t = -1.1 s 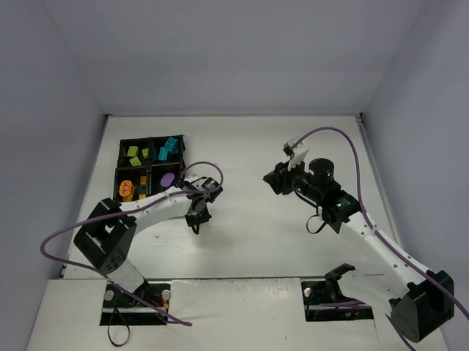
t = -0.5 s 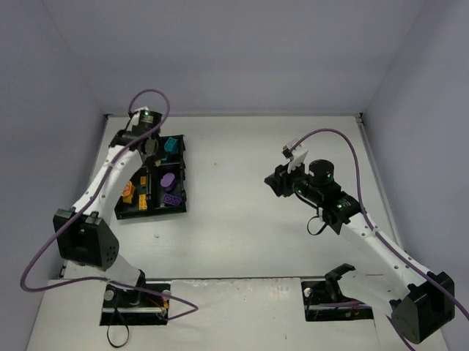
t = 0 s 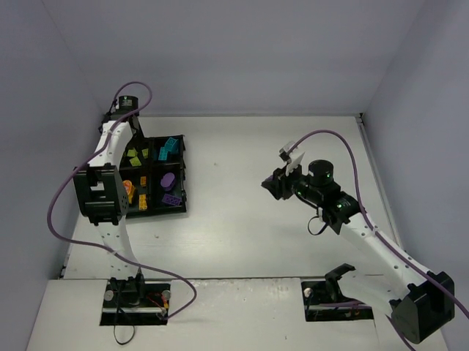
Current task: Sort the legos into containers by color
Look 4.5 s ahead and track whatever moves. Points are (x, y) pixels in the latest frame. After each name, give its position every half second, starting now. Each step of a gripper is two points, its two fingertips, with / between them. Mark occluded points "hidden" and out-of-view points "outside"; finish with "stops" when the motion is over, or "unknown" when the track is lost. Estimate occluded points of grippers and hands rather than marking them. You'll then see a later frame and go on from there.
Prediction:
purple lego with orange top: (269, 180) hidden hidden (167, 186) (169, 191) stops
robot's left gripper: (137, 149)/(139, 149) (129, 146)/(146, 141) (119, 154)/(140, 145) (106, 172)/(129, 161) (116, 189)/(138, 179) (128, 187)/(151, 184) (121, 190)/(145, 187) (102, 208)/(128, 204) (103, 211)/(129, 206) (100, 211)/(126, 206)
robot's right gripper: (263, 182)/(268, 178) (246, 177)/(249, 173) (194, 177)/(196, 171) (163, 187)/(164, 181) (164, 181)/(172, 166) (215, 147)/(232, 136) (290, 143)/(319, 139) (310, 172)/(340, 169) (314, 179)/(345, 178) (315, 180)/(345, 178)

